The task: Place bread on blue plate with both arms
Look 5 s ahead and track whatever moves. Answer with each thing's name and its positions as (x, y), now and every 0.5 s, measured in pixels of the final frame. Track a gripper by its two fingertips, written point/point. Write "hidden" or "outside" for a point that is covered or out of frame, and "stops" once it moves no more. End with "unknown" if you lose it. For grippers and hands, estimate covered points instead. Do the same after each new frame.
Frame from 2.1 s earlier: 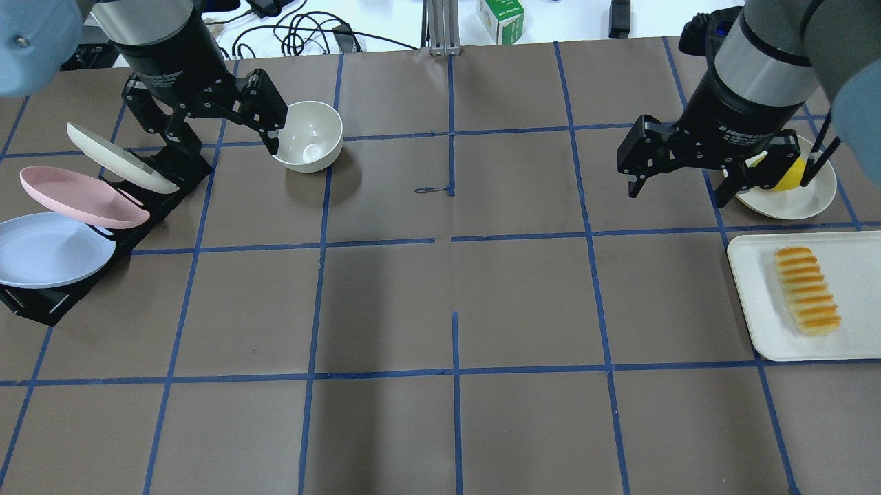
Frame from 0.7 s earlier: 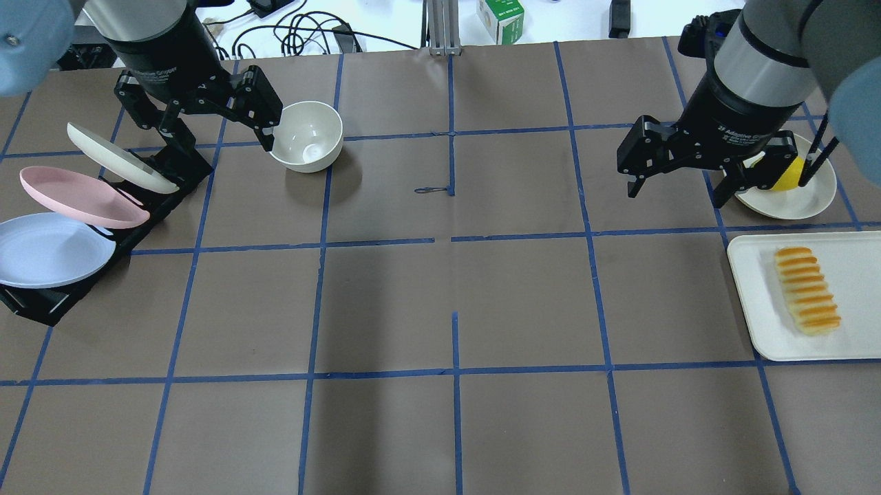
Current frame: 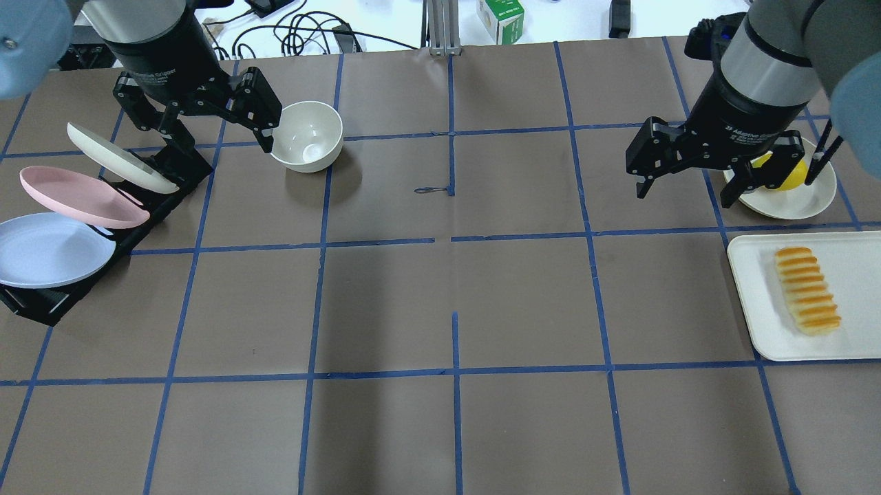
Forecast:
robot's left gripper: (194, 149)/(267, 147) (194, 149)/(266, 147) (193, 149)/(265, 147) (193, 149)/(265, 147) (193, 149)/(265, 147) (164, 148)/(237, 143) (15, 176)/(89, 153) outside outside outside outside
robot's right gripper: (642, 193)/(719, 202) (677, 186)/(752, 197) (715, 175)/(788, 184) (768, 180)/(835, 183) (799, 187)/(859, 189) (794, 216)/(851, 219) (785, 253)/(842, 253) (774, 270)/(829, 270) (775, 276)/(828, 275) (782, 282)/(826, 280) (800, 279)/(812, 278)

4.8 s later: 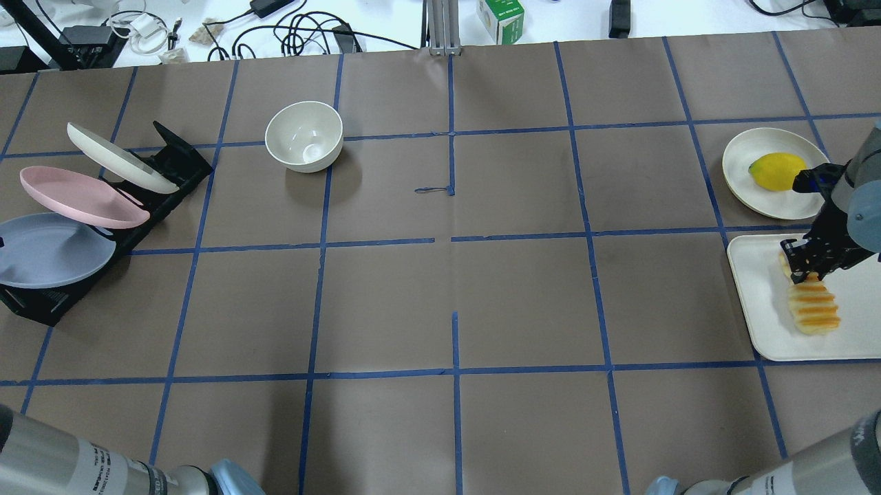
blue plate: (51, 250) (36, 257) (20, 263) (64, 254) (151, 234) (240, 219) (345, 227) (450, 235) (474, 243) (474, 249) (473, 251)
ridged bread loaf: (809, 292) (816, 260) (822, 229) (787, 211) (722, 201) (663, 195) (627, 204) (591, 212) (538, 221) (486, 230) (459, 248)
robot's left gripper: outside outside outside outside (12, 285)/(12, 285) (184, 231)/(184, 231) (324, 212)/(324, 212) (414, 246)/(414, 246) (419, 262)/(423, 260) (374, 246)/(408, 229) (318, 209)/(374, 189)
robot's right gripper: (794, 281)/(814, 280) (814, 266)/(825, 265) (841, 219)/(852, 219) (773, 187)/(780, 188) (716, 174)/(724, 175) (653, 176)/(660, 176) (613, 188)/(620, 187) (587, 194)/(594, 194) (526, 195)/(533, 195) (483, 206)/(489, 206) (455, 225)/(460, 225)

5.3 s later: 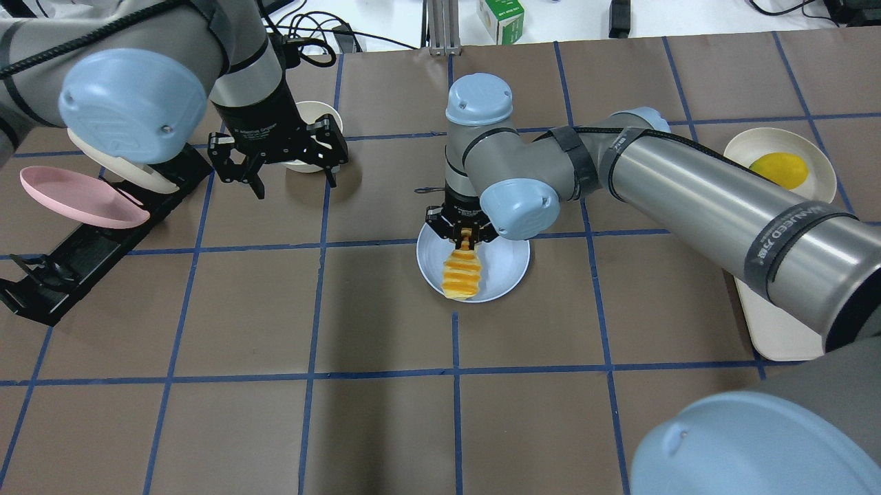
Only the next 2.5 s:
ridged bread loaf: (463, 268) (476, 261) stops
robot's left gripper: (266, 193)/(331, 181) (227, 184)/(297, 175) stops
robot's right gripper: (459, 248)/(469, 249) (454, 244)/(490, 247) (445, 230)/(496, 234) (463, 200)/(518, 207) (560, 164)/(626, 173) (641, 173)/(723, 182)

